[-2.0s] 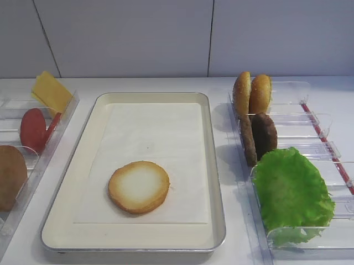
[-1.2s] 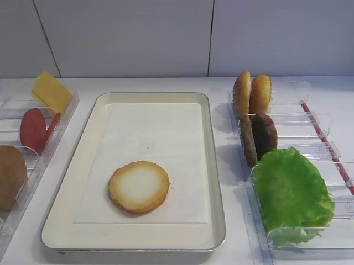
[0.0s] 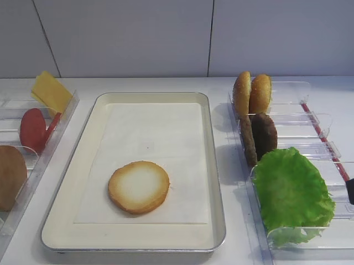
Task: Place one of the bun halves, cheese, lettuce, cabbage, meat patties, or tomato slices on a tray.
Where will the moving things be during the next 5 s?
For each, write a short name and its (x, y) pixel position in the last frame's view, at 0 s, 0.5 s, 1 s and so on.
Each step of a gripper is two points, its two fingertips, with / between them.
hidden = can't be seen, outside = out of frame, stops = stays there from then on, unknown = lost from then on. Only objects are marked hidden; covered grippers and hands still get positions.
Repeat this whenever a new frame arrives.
green lettuce leaf: (293, 191) (293, 191) (293, 191) (293, 191) (291, 190) (259, 156) (231, 133) (187, 135) (126, 152) (111, 168) (116, 178)
robot's right gripper: outside (321, 184)/(345, 182) (298, 182)/(320, 182) (290, 181)/(310, 182) (298, 178)/(301, 179) (280, 158)/(283, 158) (243, 105)/(245, 106) (184, 112)/(187, 112) (115, 132)/(119, 133) (100, 152)/(103, 152) (111, 160)/(114, 160)

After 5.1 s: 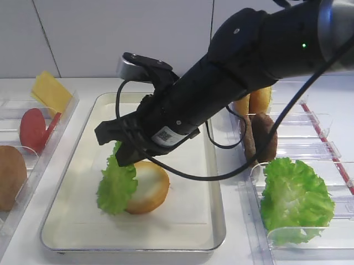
green lettuce leaf: (117, 180) (124, 182) (130, 185) (134, 186) (137, 187) stops
robot's right gripper: (117, 162)/(120, 162) (141, 168)/(144, 168) (145, 169)/(148, 168) (140, 174)/(159, 167) (154, 177)/(173, 169) (171, 161)/(188, 149) (228, 105)/(247, 95) (329, 68)/(352, 63) outside outside outside

